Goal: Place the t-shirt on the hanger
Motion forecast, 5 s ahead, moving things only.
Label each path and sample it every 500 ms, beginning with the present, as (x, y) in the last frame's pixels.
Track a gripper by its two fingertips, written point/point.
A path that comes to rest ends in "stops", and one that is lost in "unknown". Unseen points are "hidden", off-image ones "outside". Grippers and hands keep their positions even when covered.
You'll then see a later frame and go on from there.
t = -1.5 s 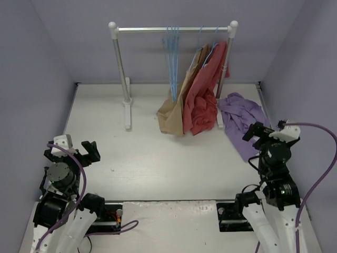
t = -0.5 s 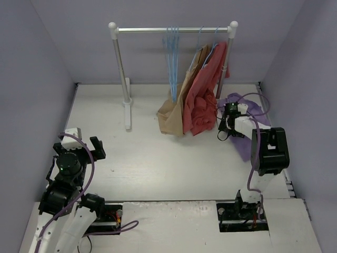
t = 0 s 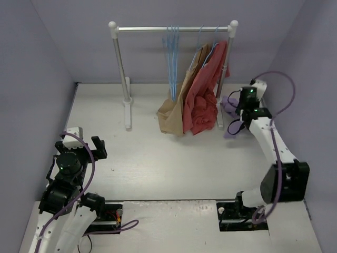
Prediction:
purple t-shirt: (240, 114) (212, 112) (185, 110) (160, 102) (166, 118) (172, 134) (178, 148) stops
robot's left gripper: (81, 143)/(102, 140) (83, 142)/(104, 140) (89, 139)/(110, 139) (87, 129)/(109, 132) (113, 145)/(130, 145) (142, 151)/(156, 155) (148, 151)/(158, 158) (152, 149)/(159, 156) (157, 149)/(158, 149) (158, 135)/(158, 135) (154, 147)/(154, 147)
robot's right gripper: (243, 111)/(243, 111) (244, 79)/(244, 79) (182, 74)/(182, 74) (176, 64)/(176, 64) (203, 147)/(203, 147) (215, 144)/(215, 144) (212, 144)/(212, 144) (212, 144)/(212, 144) (213, 144)/(213, 144) (210, 144)/(217, 144) (193, 140)/(200, 139)

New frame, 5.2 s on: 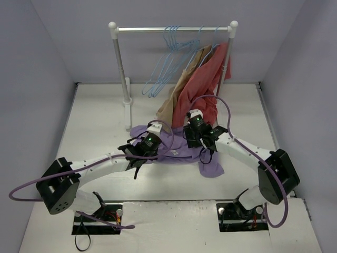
purple t-shirt: (178, 148) (178, 148) (178, 148) (168, 130) (159, 125) (158, 145) (160, 154) stops
robot's left gripper: (153, 150)/(153, 150) (154, 150)/(154, 150) (154, 151)/(154, 151) (146, 117)/(146, 117) (113, 83)/(113, 83) (137, 143)/(137, 143) (144, 146)/(144, 146) (139, 143)/(148, 145) (124, 84)/(136, 86) (147, 82)/(156, 85) (152, 79)/(157, 81)
robot's right gripper: (191, 143)/(198, 141) (189, 145)/(197, 142) (197, 141)/(197, 141) (197, 106)/(197, 106) (195, 69)/(195, 69) (194, 132)/(194, 132) (194, 141)/(194, 141) stops

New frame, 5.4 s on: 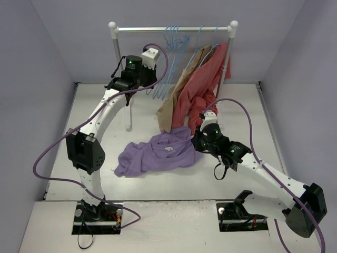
purple t-shirt: (159, 154) (159, 154) (159, 154) (159, 154) (160, 153) (162, 153) (164, 153) (164, 153) (165, 153) (168, 153) (171, 153)
blue wire hanger: (163, 62) (158, 56) (147, 57) (130, 76) (144, 120) (161, 144) (167, 144) (169, 142) (172, 141) (177, 140) (180, 140)
robot's left gripper: (156, 80)/(156, 80) (151, 71)/(151, 71) (141, 74)/(141, 74) (115, 97)/(115, 97) (116, 149)/(116, 149) (132, 156)/(132, 156) (138, 154)/(138, 154) (136, 152)/(136, 152) (142, 150)/(142, 150) (151, 151)/(151, 151) (154, 153)/(154, 153)
robot's right gripper: (193, 140)/(193, 140) (192, 141)/(192, 141) (192, 141)/(192, 141) (192, 141)/(192, 141) (194, 142)/(194, 142) (204, 133)/(204, 133) (203, 134)/(203, 134) (204, 133)/(204, 133) (203, 134)/(203, 134) (201, 132)/(201, 132) (205, 127)/(205, 127)

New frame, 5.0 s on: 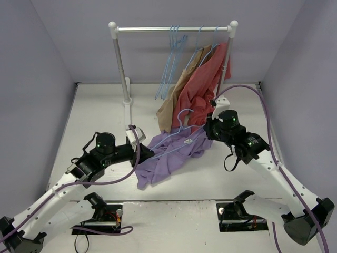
purple t-shirt: (171, 153) (172, 153) (173, 152) (173, 151) (175, 150) (178, 149) (180, 149) (180, 149) (180, 150) (182, 151) (182, 154)
blue wire hanger: (180, 140) (181, 142) (188, 137) (189, 134) (199, 130) (200, 129) (200, 130) (198, 132) (196, 134) (196, 142) (190, 145)
robot's left gripper: (154, 153)/(154, 153) (158, 157)/(158, 157) (161, 148)/(161, 148) (163, 148)/(163, 148) (170, 144)/(170, 144) (174, 142)/(174, 142) (174, 144)/(174, 144) (173, 146)/(173, 146) (169, 148)/(169, 148) (168, 152)/(168, 152) (160, 143)/(161, 144)
robot's right gripper: (205, 127)/(205, 127) (207, 126)/(207, 126) (206, 123)/(206, 123) (203, 122)/(203, 122) (199, 120)/(199, 120) (196, 118)/(197, 118) (196, 120)/(202, 118) (203, 122)/(209, 118) (204, 125)/(211, 117) (197, 132)/(200, 126) (195, 136)/(196, 134)

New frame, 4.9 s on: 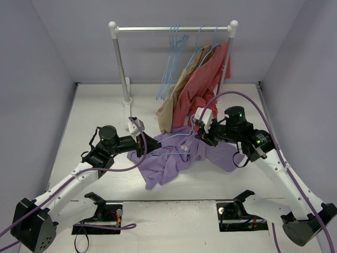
purple t-shirt: (182, 154) (181, 155) (181, 154) (181, 154) (181, 155) (182, 155) (184, 154) (183, 151) (178, 148) (179, 144) (181, 139)
blue wire hanger: (191, 145) (188, 143) (186, 140) (186, 140) (186, 140) (188, 139) (190, 139) (189, 139) (186, 140) (184, 134) (183, 126)
robot's left gripper: (161, 144)/(161, 144) (140, 118)/(150, 127) (151, 144)/(163, 146) (161, 149)/(174, 148) (165, 149)/(178, 147) (163, 150)/(176, 149) (153, 147)/(163, 145) (141, 134)/(143, 134) (133, 117)/(133, 117) (141, 122)/(141, 122) (134, 112)/(134, 112)
robot's right gripper: (195, 136)/(196, 134) (197, 135)/(197, 135) (199, 131)/(199, 131) (199, 131)/(200, 131) (199, 132)/(200, 132) (201, 132)/(201, 132) (204, 132)/(204, 132) (204, 134)/(205, 133) (201, 136)/(201, 135) (195, 129)/(195, 128) (194, 118)/(194, 117)

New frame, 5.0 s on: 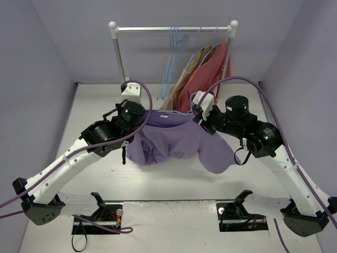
purple t-shirt: (181, 138) (183, 137) (177, 134) (175, 133) (175, 132) (175, 131) (176, 129) (175, 129) (174, 130) (172, 132) (171, 135)
blue wire hanger: (183, 125) (184, 123) (180, 120) (179, 118) (177, 117) (177, 113) (175, 109) (173, 109) (172, 112) (170, 116) (170, 120)
robot's left gripper: (134, 112)/(134, 112) (142, 112)/(142, 112) (137, 107)/(137, 107) (128, 105)/(128, 105) (140, 107)/(140, 107) (142, 111)/(142, 111) (149, 109)/(149, 109) (140, 102)/(146, 105) (126, 92)/(134, 104) (143, 102)/(145, 115) (147, 115)/(148, 122)
robot's right gripper: (194, 118)/(194, 117) (191, 117)/(192, 116) (187, 113)/(188, 112) (187, 110)/(187, 110) (182, 110)/(183, 109) (181, 106)/(182, 106) (180, 100)/(180, 99) (180, 99)/(180, 98) (177, 103)/(178, 102) (176, 107)/(176, 107) (175, 112)/(175, 111)

